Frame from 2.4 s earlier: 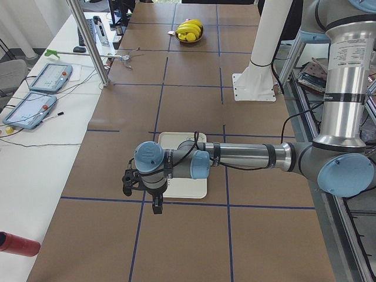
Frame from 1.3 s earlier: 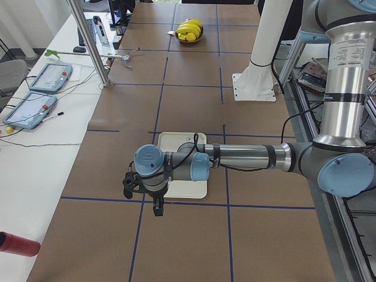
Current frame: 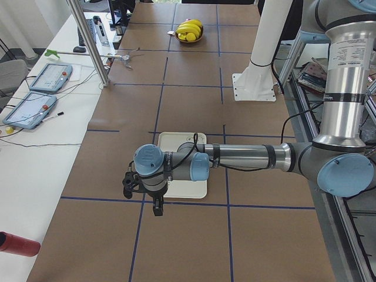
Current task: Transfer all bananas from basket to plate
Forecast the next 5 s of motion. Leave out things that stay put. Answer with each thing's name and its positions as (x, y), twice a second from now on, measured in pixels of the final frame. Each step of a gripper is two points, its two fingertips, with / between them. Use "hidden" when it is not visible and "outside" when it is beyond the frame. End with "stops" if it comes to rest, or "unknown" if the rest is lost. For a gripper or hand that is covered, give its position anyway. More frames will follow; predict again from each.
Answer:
yellow banana: (191, 23) (191, 23) (191, 23) (191, 23) (191, 23) (191, 23) (191, 23) (191, 23) (190, 20) (189, 13) (182, 18)
robot's left gripper: (160, 211)/(161, 189) (160, 210)/(161, 188) (160, 210)/(161, 188) (160, 211)/(161, 189) (161, 211)/(161, 189) (161, 211)/(161, 189) (161, 211)/(161, 189) (160, 211)/(161, 188) (160, 210)/(161, 188) (160, 209)/(160, 188) (156, 203)/(158, 181)
robot's right gripper: outside (184, 3)/(184, 0) (189, 13)/(189, 10) (194, 21)/(193, 17) (195, 24)/(194, 20) (195, 25)/(194, 21) (195, 25)/(195, 22) (195, 24)/(194, 22) (195, 21)/(195, 19) (194, 13)/(193, 12) (188, 9)/(187, 9)

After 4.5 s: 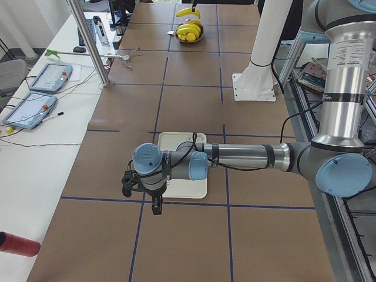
yellow banana: (189, 12) (181, 19) (174, 26) (182, 43) (187, 47) (191, 50) (195, 52) (197, 53) (197, 54) (196, 55) (195, 57)
robot's left gripper: (159, 209)/(160, 187) (155, 202)/(157, 180) (142, 169)/(145, 149) (145, 121)/(144, 104) (158, 92)/(153, 75) (168, 71)/(162, 55) (183, 63)/(177, 48) (192, 60)/(187, 45) (194, 59)/(188, 45) (192, 56)/(189, 50) (191, 57)/(189, 50)
robot's right gripper: (194, 13)/(193, 11) (187, 9)/(186, 9) (180, 24)/(180, 24) (188, 42)/(187, 42) (198, 51)/(197, 51) (201, 52)/(199, 53) (201, 52)/(200, 53) (202, 52)/(200, 53) (203, 52)/(201, 54) stops

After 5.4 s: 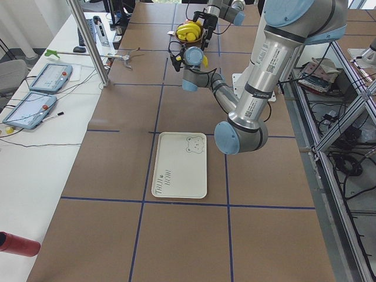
yellow banana: (193, 58) (185, 87) (177, 116) (177, 139) (177, 162) (176, 175) stops
robot's left gripper: (188, 61)/(185, 54) (174, 79)/(172, 72) (172, 117)/(170, 111) (175, 155)/(174, 149) (171, 174)/(170, 168) (171, 178)/(170, 169) (168, 180)/(167, 165) (157, 186)/(160, 171) (159, 178)/(162, 161) (160, 167)/(163, 150) (160, 163)/(162, 146)
robot's right gripper: (205, 48)/(202, 51) (203, 48)/(200, 50) (198, 48)/(196, 49) (197, 48)/(195, 49) (197, 47)/(195, 49) (197, 47)/(194, 48) (196, 46)/(194, 48) (190, 43)/(190, 43) (185, 37)/(185, 33) (186, 27)/(185, 22) (189, 21)/(188, 15)

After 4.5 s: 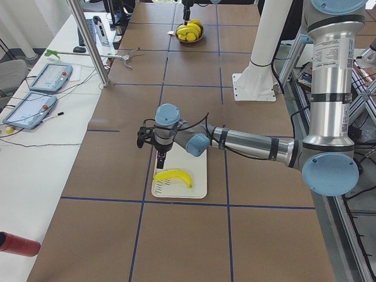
robot's left gripper: (160, 167)/(163, 150) (160, 162)/(162, 145) (160, 160)/(162, 143) stops
robot's right gripper: (186, 27)/(185, 21) (190, 21)/(188, 15) (195, 23)/(193, 17) (198, 25)/(196, 20) (197, 26)/(196, 22) (196, 27)/(194, 23) (194, 28)/(193, 24) (194, 28)/(192, 24) (193, 28)/(192, 25) (193, 28)/(192, 25) (192, 23)/(192, 21)

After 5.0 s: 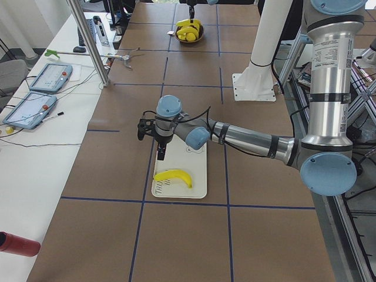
yellow banana: (189, 24) (187, 25) (186, 27) (185, 29) (188, 40) (191, 50) (193, 52) (195, 54) stops
robot's left gripper: (160, 158)/(162, 141) (161, 158)/(162, 141) (157, 149)/(159, 132) (157, 111)/(156, 95) (167, 83)/(164, 67) (179, 65)/(175, 49) (184, 60)/(180, 44) (186, 59)/(182, 44) (191, 59)/(188, 44) (193, 58)/(190, 45) (192, 55)/(190, 49)
robot's right gripper: (192, 24)/(192, 22) (195, 17)/(194, 16) (192, 18)/(191, 17) (187, 29)/(187, 28) (190, 41)/(190, 41) (194, 49)/(194, 48) (197, 51)/(197, 51) (199, 52)/(198, 51) stops

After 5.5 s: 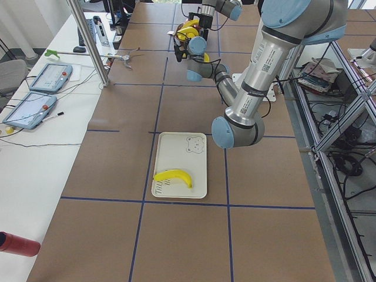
yellow banana: (196, 55) (189, 71) (186, 97) (182, 122) (177, 141) (171, 159) (172, 163) (174, 165) (175, 168) stops
robot's left gripper: (190, 56)/(189, 50) (181, 72)/(179, 66) (180, 94)/(179, 88) (178, 126)/(177, 121) (167, 155)/(167, 150) (166, 163)/(165, 158) (169, 166)/(167, 161) (171, 167)/(168, 162) (173, 169)/(167, 157) (174, 158)/(168, 144) (174, 141)/(169, 127)
robot's right gripper: (201, 50)/(199, 49) (201, 48)/(198, 47) (198, 47)/(196, 46) (197, 46)/(195, 45) (194, 43)/(193, 41) (193, 42)/(191, 38) (193, 42)/(191, 38) (193, 41)/(192, 37) (193, 40)/(192, 37) (191, 32)/(189, 28) (189, 24)/(186, 18)

